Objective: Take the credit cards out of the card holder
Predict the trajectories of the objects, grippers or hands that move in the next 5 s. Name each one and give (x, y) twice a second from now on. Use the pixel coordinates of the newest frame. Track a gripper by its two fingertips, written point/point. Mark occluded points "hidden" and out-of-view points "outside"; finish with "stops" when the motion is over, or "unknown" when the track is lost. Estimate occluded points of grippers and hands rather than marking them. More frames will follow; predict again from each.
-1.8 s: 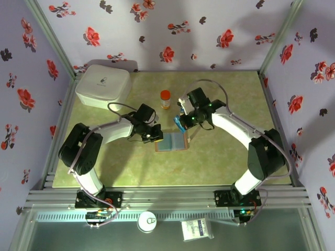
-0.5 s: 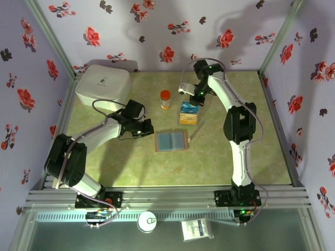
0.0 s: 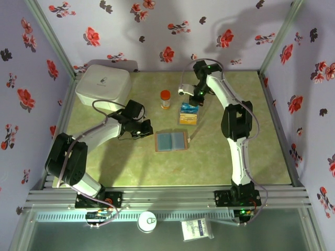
robot's left gripper: (151, 131)/(151, 131) (151, 132)/(151, 132) (151, 132)/(151, 132) (153, 130)/(153, 130) (154, 134)/(154, 134) (156, 139)/(156, 139) (156, 141)/(156, 141) (155, 141)/(155, 141) (155, 141)/(155, 141) (155, 139)/(155, 139) (158, 135)/(160, 134)
robot's right gripper: (190, 105)/(190, 105) (189, 107)/(189, 105) (188, 105)/(189, 103) (183, 108)/(185, 106) (174, 124)/(177, 123) (171, 133)/(172, 133) (167, 136)/(171, 136) (163, 138)/(166, 138) (165, 140)/(168, 140) stops

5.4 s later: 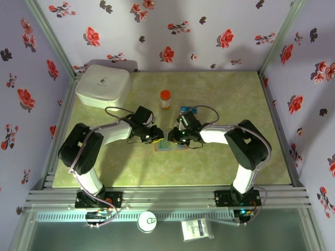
robot's left gripper: (160, 138)/(163, 136) (161, 138)/(165, 137) (163, 137)/(165, 136) (167, 132)/(170, 131) (177, 133)/(179, 133) (180, 132)/(183, 131) (176, 129)/(179, 128) (159, 133)/(162, 131) (157, 133)/(159, 132) (158, 137)/(158, 137) (158, 139)/(158, 139)
robot's right gripper: (168, 139)/(170, 140) (168, 139)/(170, 140) (168, 138)/(170, 139) (175, 132)/(178, 133) (183, 132)/(187, 133) (186, 133)/(190, 135) (184, 132)/(188, 133) (168, 131)/(172, 132) (164, 132)/(168, 133) (164, 134)/(168, 135) (165, 137)/(169, 138)

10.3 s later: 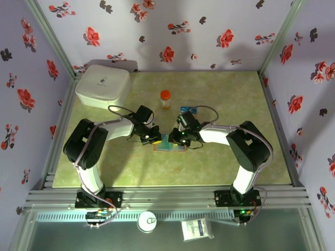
teal credit card: (166, 142) (169, 141) (173, 141) (176, 141) (177, 141) (178, 140) (182, 131) (187, 119) (191, 108) (189, 99) (189, 101)
robot's left gripper: (161, 139)/(161, 139) (161, 140)/(161, 140) (161, 139)/(161, 139) (161, 141)/(161, 141) (162, 141)/(162, 141) (162, 141)/(162, 141) (158, 133)/(158, 133) (143, 124)/(149, 122) (137, 117)/(148, 115) (135, 115)/(147, 113) (134, 117)/(146, 115)
robot's right gripper: (168, 141)/(170, 141) (171, 139)/(171, 140) (177, 139)/(178, 139) (177, 139)/(178, 139) (174, 140)/(177, 140) (176, 139)/(177, 140) (178, 133)/(178, 133) (188, 120)/(188, 120) (192, 105)/(192, 105) (190, 98)/(190, 98) (189, 102)/(189, 101)

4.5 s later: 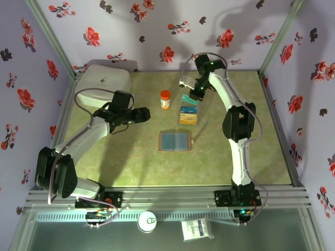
robot's left gripper: (135, 115)/(147, 113) (134, 117)/(146, 115) (134, 118)/(146, 116) (134, 119)/(146, 116) (135, 120)/(146, 117) (135, 120)/(147, 117) (130, 118)/(147, 115) (127, 112)/(143, 110) (134, 116)/(148, 114) (150, 133)/(161, 128) (154, 135)/(163, 129)
robot's right gripper: (190, 98)/(190, 98) (189, 102)/(189, 101) (187, 95)/(188, 92) (187, 95)/(188, 92) (186, 97)/(187, 94) (186, 100)/(187, 97) (184, 99)/(186, 96) (175, 102)/(177, 98) (164, 126)/(166, 123) (164, 134)/(168, 133) (175, 134)/(180, 135)

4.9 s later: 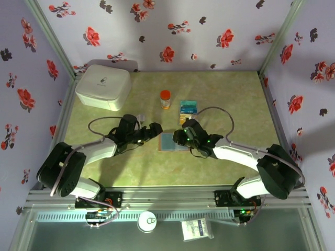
robot's left gripper: (152, 135)/(162, 128) (155, 134)/(161, 129) (158, 132)/(158, 132) (162, 137)/(162, 137) (161, 141)/(161, 141) (160, 142)/(160, 142) (160, 142)/(160, 142) (160, 142)/(160, 142) (159, 136)/(159, 136) (163, 136)/(166, 134) (166, 137)/(168, 136)
robot's right gripper: (174, 136)/(179, 137) (175, 133)/(180, 135) (170, 129)/(174, 131) (169, 135)/(174, 136) (166, 137)/(170, 138) (165, 138)/(169, 139) (166, 139)/(170, 140) (170, 138)/(174, 139) stops

